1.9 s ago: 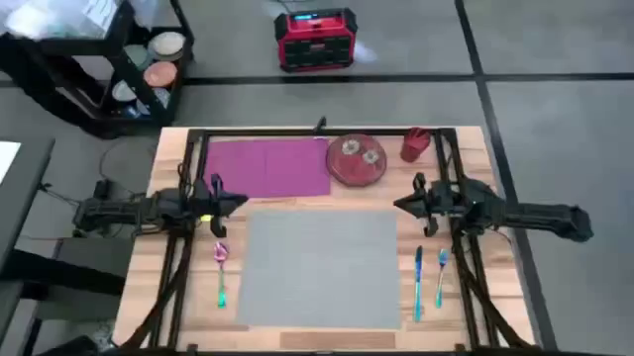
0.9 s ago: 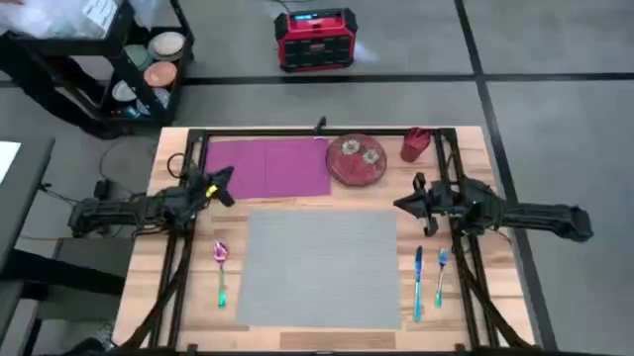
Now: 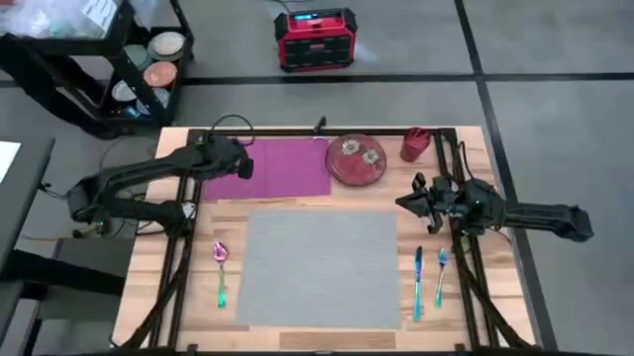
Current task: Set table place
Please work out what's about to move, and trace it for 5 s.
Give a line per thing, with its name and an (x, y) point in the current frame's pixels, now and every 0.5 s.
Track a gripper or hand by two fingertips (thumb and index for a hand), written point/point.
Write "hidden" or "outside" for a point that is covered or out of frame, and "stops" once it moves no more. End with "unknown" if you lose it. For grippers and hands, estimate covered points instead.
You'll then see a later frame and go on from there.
purple cloth napkin: (266, 168) (266, 168) (266, 168) (266, 168) (266, 168) (266, 168) (269, 169) (274, 169) (282, 169) (289, 169) (295, 169)
left gripper: (222, 158)/(223, 165) (216, 156)/(218, 165) (212, 156)/(215, 165) (213, 163)/(222, 168) (211, 164)/(218, 168) (209, 169)/(213, 171) (212, 171)/(215, 173) (221, 170)/(224, 172) (236, 166)/(239, 168) (251, 162)/(254, 164) (265, 164)/(267, 166)

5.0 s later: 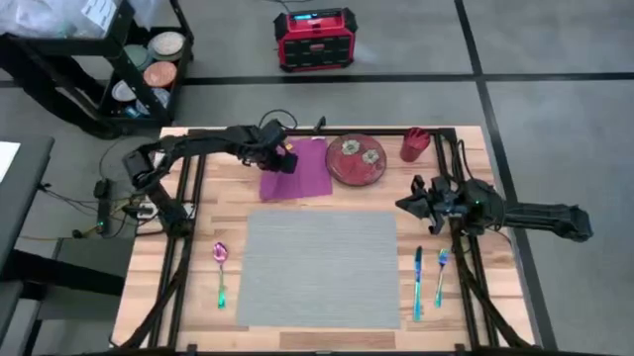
purple cloth napkin: (295, 169) (297, 169) (299, 169) (299, 169) (298, 169) (298, 169) (298, 169) (299, 170) (301, 171) (288, 169) (257, 176)
left gripper: (265, 164)/(267, 166) (277, 164)/(280, 166) (288, 161)/(291, 163) (291, 159)/(294, 162) (282, 159)/(285, 163) (261, 162)/(264, 166) (256, 165)/(260, 169) (261, 168)/(265, 170) (270, 162)/(273, 164) (265, 157)/(268, 159) (240, 160)/(243, 162)

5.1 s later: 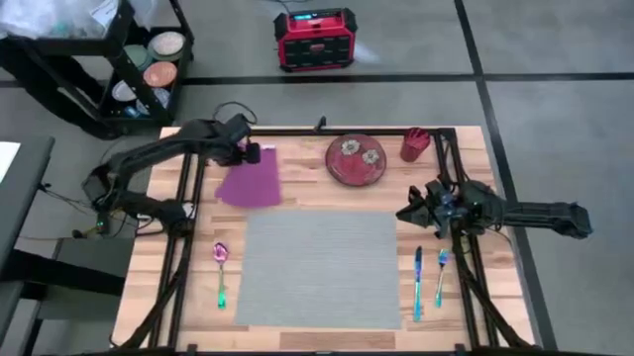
left gripper: (234, 161)/(237, 163) (237, 163)/(240, 165) (240, 166)/(243, 168) (244, 157)/(247, 159) (241, 155)/(248, 158) (237, 152)/(251, 157) (231, 147)/(244, 150) (218, 141)/(228, 143) (194, 128)/(200, 132) (181, 126)/(186, 130) (179, 131)/(183, 135)
right gripper: (396, 216)/(396, 214) (397, 219)/(397, 217) (397, 222)/(397, 220) (399, 227)/(399, 225) (399, 228)/(399, 226) (385, 222)/(386, 219) (351, 205)/(351, 202) (314, 201)/(315, 197) (292, 215)/(292, 211) (283, 201)/(282, 197) (283, 175)/(281, 171)
human hand: outside outside outside outside (30, 1)/(37, 6) (24, 1)/(31, 7) outside outside (21, 20)/(27, 32) (25, 25)/(26, 36) (23, 19)/(27, 29)

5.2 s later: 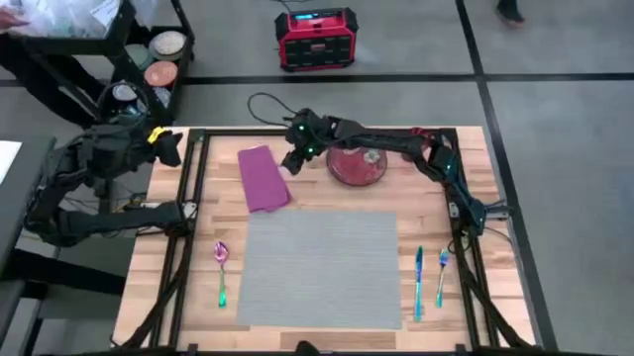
purple cloth napkin: (262, 180) (262, 180) (262, 180) (266, 181) (274, 182) (282, 183) (297, 185) (297, 191) (292, 196) stops
left gripper: (178, 133)/(182, 137) (193, 144)/(196, 149) (229, 169)/(233, 173) (248, 180)/(252, 183) (255, 181)/(258, 184) (262, 182)/(265, 185) (276, 182)/(279, 184) (275, 180)/(278, 183) (253, 180)/(256, 183) (230, 179)/(233, 182) (220, 176)/(222, 179)
right gripper: (283, 166)/(281, 163) (287, 177)/(284, 171) (287, 178)/(284, 172) (291, 175)/(288, 169) (298, 169)/(295, 164) (305, 163)/(301, 158) (309, 162)/(305, 157) (319, 162)/(314, 155) (318, 173)/(312, 166) (311, 190)/(304, 183) (322, 199)/(313, 191)
human hand: (20, 12)/(28, 23) (18, 15)/(26, 24) (30, 22)/(39, 31) (38, 23)/(47, 32) (45, 21)/(53, 30) (51, 19)/(59, 28) (27, 9)/(32, 18) (16, 2)/(18, 9) (19, 2)/(19, 9) (17, 3)/(15, 12) (18, 4)/(16, 13)

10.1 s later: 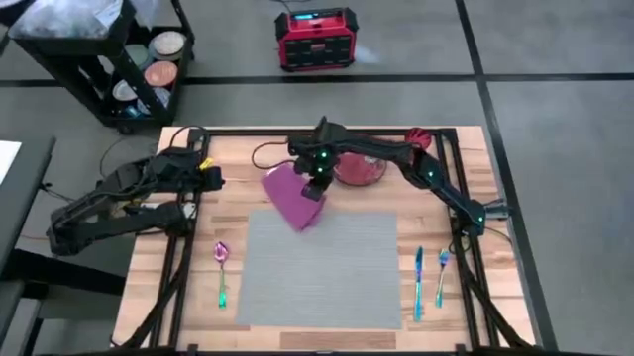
purple cloth napkin: (294, 197) (306, 194) (308, 194) stops
left gripper: (224, 180)/(225, 182) (225, 176)/(226, 179) (225, 176)/(227, 179) (229, 178)/(231, 180) (234, 179)/(236, 182) stops
right gripper: (318, 194)/(315, 191) (322, 201)/(318, 197) (326, 192)/(319, 188) (331, 183)/(321, 178) (331, 188)/(321, 182) (330, 190)/(319, 184) (331, 190)/(321, 184) (332, 189)/(326, 185) (339, 193)/(334, 189) stops

